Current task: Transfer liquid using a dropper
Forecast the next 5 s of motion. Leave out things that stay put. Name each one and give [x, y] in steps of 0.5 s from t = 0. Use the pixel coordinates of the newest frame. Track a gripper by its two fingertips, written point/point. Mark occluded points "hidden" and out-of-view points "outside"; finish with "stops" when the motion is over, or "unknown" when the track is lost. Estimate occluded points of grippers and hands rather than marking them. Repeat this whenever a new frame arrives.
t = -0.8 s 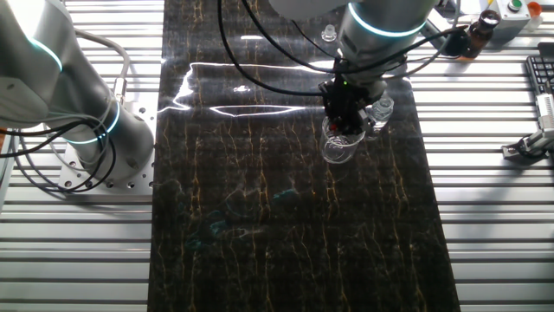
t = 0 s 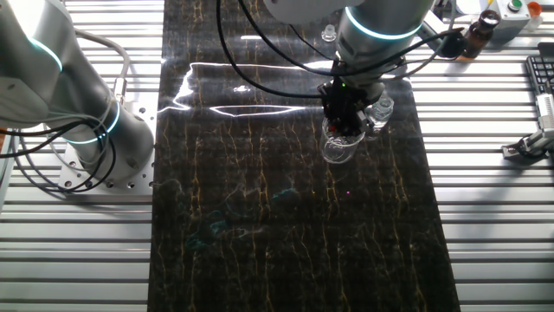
glass dropper with red bulb: [332, 137] [331, 137] [331, 141] [328, 141] [329, 141] [329, 141] [329, 141] [332, 140] [335, 138] [336, 126] [335, 106]
gripper: [334, 133]/[336, 135] [334, 133]/[336, 135] [332, 131]/[338, 138] [331, 133]/[337, 139] [331, 134]/[337, 141] [329, 134]/[335, 141] [329, 134]/[335, 141] [333, 137]/[333, 138] [338, 135]/[339, 135] [342, 128]/[342, 129] [340, 107]/[340, 108]

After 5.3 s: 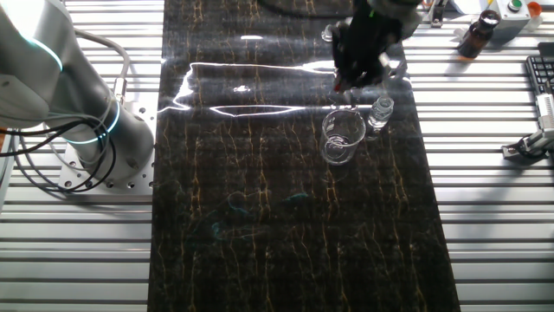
glass dropper with red bulb: [335, 94] [343, 71] [353, 43] [356, 31] [354, 30] [353, 34] [352, 40] [350, 46] [349, 50] stops
gripper: [342, 82]/[343, 83] [357, 50]/[358, 51] [362, 30]/[363, 30] [361, 20]/[361, 21] [359, 28]/[359, 28] [357, 37]/[357, 38] [356, 42]/[356, 42] [354, 46]/[355, 47] stops

